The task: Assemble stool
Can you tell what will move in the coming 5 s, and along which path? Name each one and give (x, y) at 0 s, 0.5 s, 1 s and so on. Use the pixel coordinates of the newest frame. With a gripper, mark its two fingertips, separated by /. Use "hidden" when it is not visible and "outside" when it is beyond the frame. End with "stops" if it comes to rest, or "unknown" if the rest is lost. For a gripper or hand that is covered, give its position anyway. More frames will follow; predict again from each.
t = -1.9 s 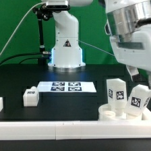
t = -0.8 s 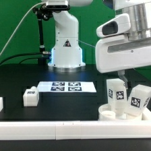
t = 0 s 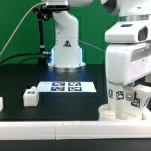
white stool leg with markers: (138, 102) (138, 102) (137, 102) (134, 102) (132, 102) stops
gripper: (133, 99)/(147, 91) (135, 97)/(145, 93) (130, 96)/(145, 95) (127, 95)/(143, 96) (130, 94)/(139, 97) (135, 94)/(137, 97) (137, 94)/(132, 98) (140, 91)/(135, 98) (139, 82)/(150, 86) (126, 81)/outside (123, 83)/outside

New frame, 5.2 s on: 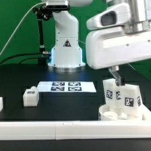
white stool leg with markers: (131, 101) (131, 101) (131, 101) (132, 101) (134, 102) (135, 103) (136, 103) (138, 104) stops
white stool leg with markers: (114, 95) (114, 95) (114, 95) (115, 95) (119, 95) (119, 95) (119, 95) stops
gripper: (125, 85)/outside (126, 89)/(148, 82) (127, 101)/(142, 93) (129, 100)/(140, 96) (129, 101)/(144, 99) (128, 100)/(143, 101) (129, 99)/(140, 102) (132, 99)/(137, 103) (131, 95)/(146, 101) (131, 88)/outside (128, 89)/outside

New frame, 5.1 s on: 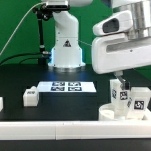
white stool leg with markers: (138, 104) (138, 104) (138, 104) (138, 104) (136, 105) (136, 106) (134, 106) (127, 107) (118, 106) stops
white stool leg with markers: (120, 95) (120, 95) (120, 95) (121, 95) (124, 95) (127, 95) (129, 95) (133, 96) (137, 98) (136, 99) (136, 99)
gripper: (129, 89)/outside (128, 91)/outside (138, 95)/(144, 87) (137, 101)/(132, 93) (133, 99)/(134, 95) (127, 99)/(137, 96) (125, 98)/(139, 97) (118, 98)/(135, 99) (113, 97)/(128, 99) (108, 90)/(136, 92) (94, 73)/(125, 72)

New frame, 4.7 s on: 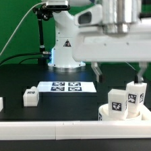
white stool leg with markers: (31, 96) (31, 96) (31, 96) (31, 96) (31, 96) (31, 96) (31, 96) (31, 96) (30, 96) (30, 96) (35, 95)
gripper: (101, 77)/(131, 77) (95, 73)/(125, 72) (64, 78)/(93, 77) (53, 79)/(83, 77) (28, 89)/(54, 86) (28, 87)/(54, 83) (13, 90)/(38, 87) (30, 92)/(54, 91) (27, 90)/(50, 88) (21, 96)/(45, 93) (28, 97)/(41, 96)

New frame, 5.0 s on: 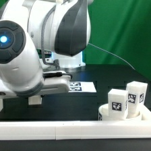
white stool leg with markers: (35, 95) (35, 95) (52, 76) (58, 72) (81, 71) (101, 70) (111, 74) (116, 80) (111, 85) (109, 89) (110, 91)
gripper: (28, 97)/(41, 96) (29, 97)/(41, 95) (48, 73)/(61, 72) (49, 73)/(63, 72) (80, 63)/(95, 63) (97, 59)/(112, 58) (105, 62)/(119, 61) (109, 68)/(124, 67) (105, 72)/(119, 72) (103, 77)/(117, 77) (105, 78)/(119, 78)

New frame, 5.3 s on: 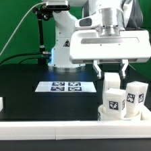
white stool leg with markers: (116, 105) (116, 105) (116, 105) (116, 105) (116, 105) (116, 105) (116, 105) (115, 104) (114, 104) (113, 105) (112, 105)
white stool leg with markers: (135, 99) (135, 99) (135, 99) (135, 99) (135, 99) (135, 99) (135, 99) (136, 99) (137, 100) (138, 101) (138, 101)
white stool leg with markers: (111, 91) (109, 91) (108, 91) (108, 91) (108, 91) (108, 91) (108, 91) (108, 91) (110, 91) (112, 91) (114, 92)
gripper: (105, 79)/(119, 78) (99, 80)/(125, 79) (99, 80)/(125, 80) (93, 77)/(120, 76) (88, 76)/(116, 74) (91, 77)/(118, 75) (95, 83)/(121, 82) (100, 84)/(122, 82) (105, 83)/(118, 83) (108, 84)/(117, 86) (112, 84)/(116, 86)

